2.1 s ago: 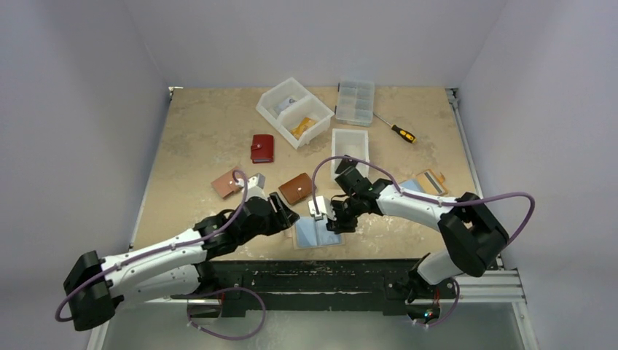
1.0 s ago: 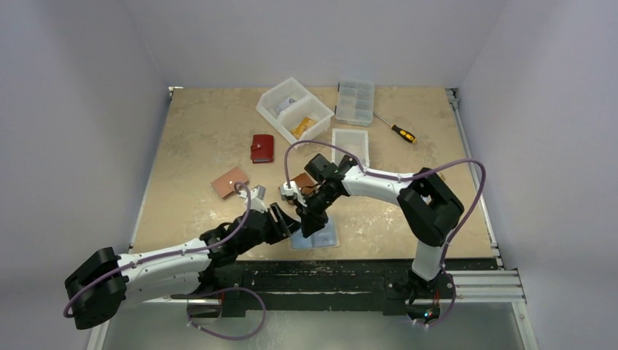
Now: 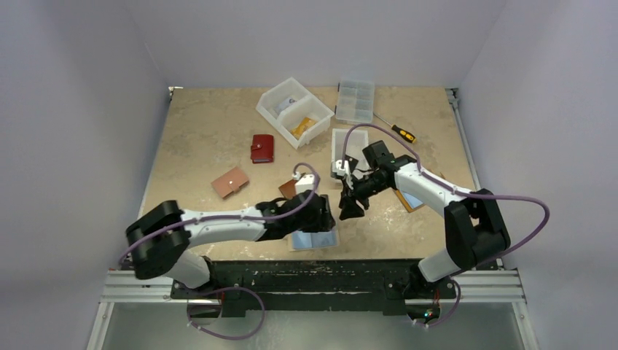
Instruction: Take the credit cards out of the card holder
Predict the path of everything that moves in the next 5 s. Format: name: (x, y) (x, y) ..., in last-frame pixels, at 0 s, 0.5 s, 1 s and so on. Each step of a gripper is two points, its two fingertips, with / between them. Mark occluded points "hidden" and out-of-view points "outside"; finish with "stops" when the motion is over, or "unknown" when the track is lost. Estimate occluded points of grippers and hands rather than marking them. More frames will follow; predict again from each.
left gripper: (334, 224)/(326, 230) (352, 224)/(343, 234) (353, 225)/(342, 236) (343, 224)/(331, 235) (301, 225)/(295, 234) (295, 221)/(287, 230) (312, 223)/(301, 233) (307, 227)/(297, 237) (305, 230)/(295, 239) (314, 227)/(305, 236) (319, 230)/(312, 237)
right gripper: (341, 219)/(351, 217) (353, 210)/(365, 209) (353, 210)/(366, 209) (352, 210)/(366, 210) (348, 211)/(365, 211) (348, 213)/(366, 213) (327, 227)/(338, 224) (320, 231)/(328, 227) (313, 231)/(320, 227) (319, 221)/(327, 218) (333, 212)/(343, 210)

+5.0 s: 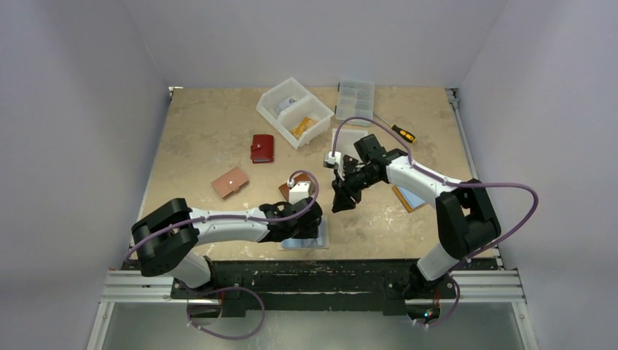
light blue card holder: (305, 233) (305, 233) (305, 233) (303, 236) (302, 238) (301, 238) stops
silver card with black stripe: (315, 232) (315, 232) (315, 232) (312, 235) (311, 236) (309, 237) (305, 237) (301, 239) (298, 240) (294, 241) (291, 240)
left gripper: (320, 230)/(313, 237) (319, 230)/(312, 238) (308, 230)/(302, 237) (302, 233)/(296, 239) (300, 235)/(295, 240) (301, 235)/(295, 240) (303, 232)/(292, 240) (303, 231)/(288, 242) (300, 232)/(285, 245) stops
right gripper: (334, 212)/(344, 209) (334, 212)/(344, 209) (331, 219)/(341, 216) (327, 233)/(336, 229) (323, 241)/(332, 237) (320, 244)/(330, 238) (316, 245)/(327, 238) (312, 246)/(323, 237) (308, 249)/(320, 236) (305, 252)/(319, 237) (302, 253)/(318, 237)

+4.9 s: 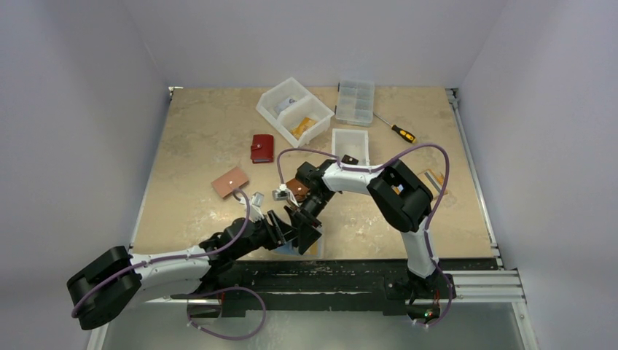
light blue card holder: (297, 241) (298, 240) (298, 239) (300, 222) (300, 215) (301, 213) (297, 215) (293, 225) (293, 236) (301, 233) (320, 229)
silver card with black stripe: (291, 240) (291, 238) (292, 237) (297, 220) (300, 215) (302, 213) (304, 216) (310, 218) (317, 213) (324, 203) (335, 195)
gold card: (310, 243) (310, 242) (310, 241) (312, 224) (313, 217) (313, 215) hidden hidden (301, 233) (309, 230) (329, 227)
left gripper: (296, 233)/(285, 244) (294, 235)/(284, 244) (294, 234)/(287, 240) (296, 222)/(290, 227) (300, 217)/(293, 223) (301, 215)/(294, 220) (296, 217)/(290, 222) (289, 225)/(284, 230) (284, 235)/(278, 240) (295, 231)/(290, 236) (315, 226)/(309, 230)
right gripper: (301, 253)/(318, 237) (307, 250)/(322, 234) (315, 244)/(334, 230) (318, 227)/(340, 217) (313, 225)/(335, 215) (312, 224)/(328, 215) (313, 224)/(318, 220) (316, 224)/(320, 220) (322, 220)/(325, 217) (330, 209)/(334, 206) (340, 201)/(344, 198)

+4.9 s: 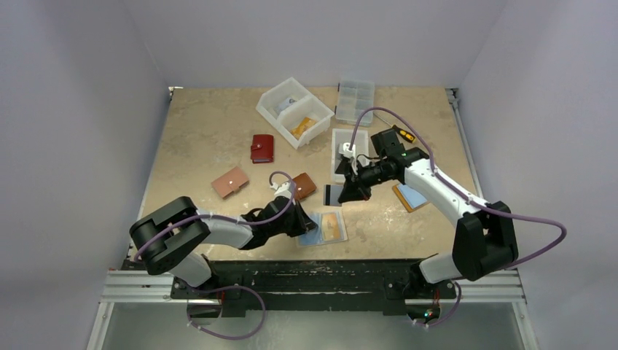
light blue card holder: (322, 228) (311, 232) (304, 233) stops
silver card with black stripe: (335, 195) (337, 194) (338, 195) (334, 198) (326, 200) (325, 197) (323, 194) (321, 192) (313, 193) (285, 172) (274, 113)
gold card: (330, 226) (320, 229) (313, 231) stops
left gripper: (316, 225)/(310, 230) (307, 228)/(300, 233) (296, 228)/(290, 235) (288, 217)/(279, 228) (296, 190)/(286, 207) (309, 178)/(306, 199) (313, 182)/(313, 201) (316, 188)/(315, 198) (311, 192)/(308, 195) (285, 171)/(282, 175) (273, 111)/(270, 116)
right gripper: (340, 201)/(344, 198) (342, 201)/(346, 198) (342, 202)/(346, 199) (339, 203)/(342, 200) (330, 201)/(332, 197) (329, 197)/(330, 193) (328, 194)/(329, 191) (327, 192)/(328, 189) (333, 207)/(328, 182) (348, 211)/(341, 182) (351, 216)/(347, 187)

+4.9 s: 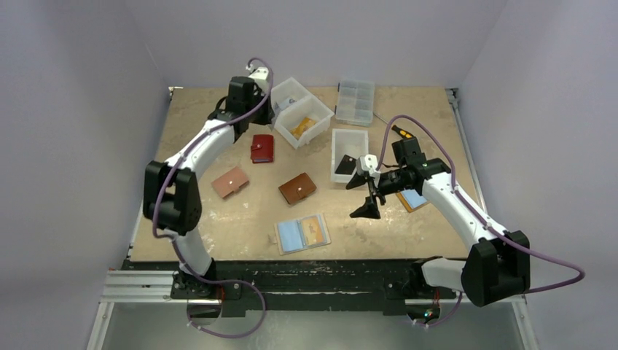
silver card with black stripe: (273, 114) (283, 101) stops
left gripper: (272, 112)/(269, 117) (280, 99)/(277, 104) (283, 94)/(279, 102) (275, 87)/(274, 102) (238, 100)/(260, 118) (256, 161)/(285, 182) (291, 202)/(287, 215) (298, 219)/(288, 229) (299, 225)/(290, 234) stops
right gripper: (351, 216)/(347, 187) (351, 217)/(347, 188) (351, 216)/(348, 187) (352, 216)/(349, 189) (352, 223)/(346, 200) (335, 227)/(333, 219) (325, 228)/(323, 222) (321, 231)/(318, 225) (320, 233)/(316, 227) stops

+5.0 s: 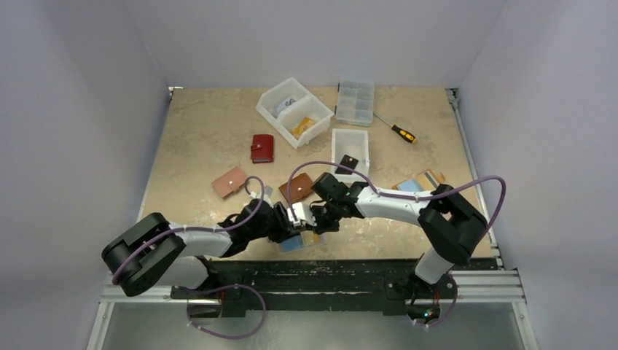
gold card: (311, 233) (311, 234) (312, 234) (312, 233) (313, 233) (312, 234) (312, 234) (309, 234) (303, 235) (295, 234) (295, 233)
left gripper: (301, 228)/(293, 236) (303, 230)/(296, 236) (305, 231)/(298, 236) (305, 231)/(299, 236) (304, 231)/(299, 236) (307, 231)/(301, 237) (307, 232)/(303, 236) (303, 233)/(300, 236) (295, 234)/(292, 237) (288, 232)/(285, 235) (289, 231)/(286, 234)
right gripper: (317, 233)/(313, 228) (316, 238)/(312, 232) (315, 237)/(312, 231) (319, 234)/(315, 228) (322, 230)/(319, 225) (322, 231)/(318, 226) (322, 231)/(318, 226) (321, 232)/(317, 227) (320, 234)/(316, 229) (321, 237)/(318, 230) (328, 232)/(325, 218)

